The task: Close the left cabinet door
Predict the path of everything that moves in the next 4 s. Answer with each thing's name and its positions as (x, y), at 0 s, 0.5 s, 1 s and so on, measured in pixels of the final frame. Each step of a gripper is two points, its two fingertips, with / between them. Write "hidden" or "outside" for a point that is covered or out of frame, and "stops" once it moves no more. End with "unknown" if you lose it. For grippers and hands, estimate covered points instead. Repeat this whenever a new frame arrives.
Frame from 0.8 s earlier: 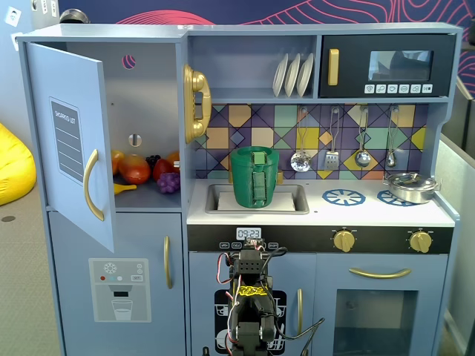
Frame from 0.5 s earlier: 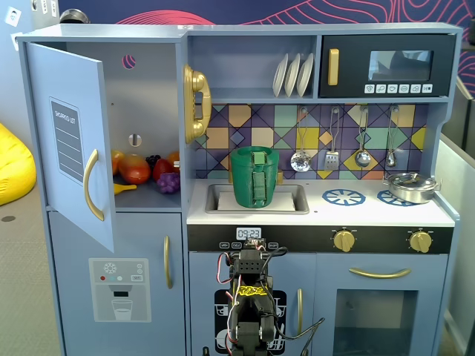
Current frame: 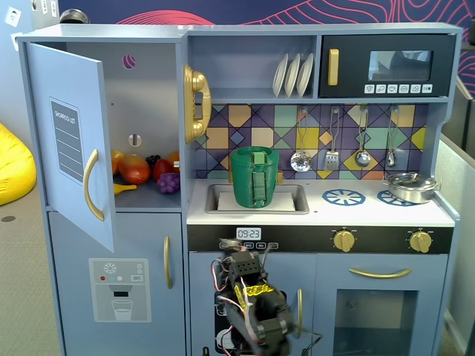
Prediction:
blue cabinet door with shopping list: (71, 139) (71, 139) (71, 139) (71, 139) (85, 133) (98, 128) (106, 125) stops
black robot gripper: (225, 270)/(225, 263) (114, 294)/(120, 284) (55, 280)/(58, 267) (30, 266)/(33, 254) (70, 240)/(75, 230) (111, 214)/(118, 206) (153, 210)/(160, 202) (194, 237)/(199, 229) (236, 264)/(237, 256)

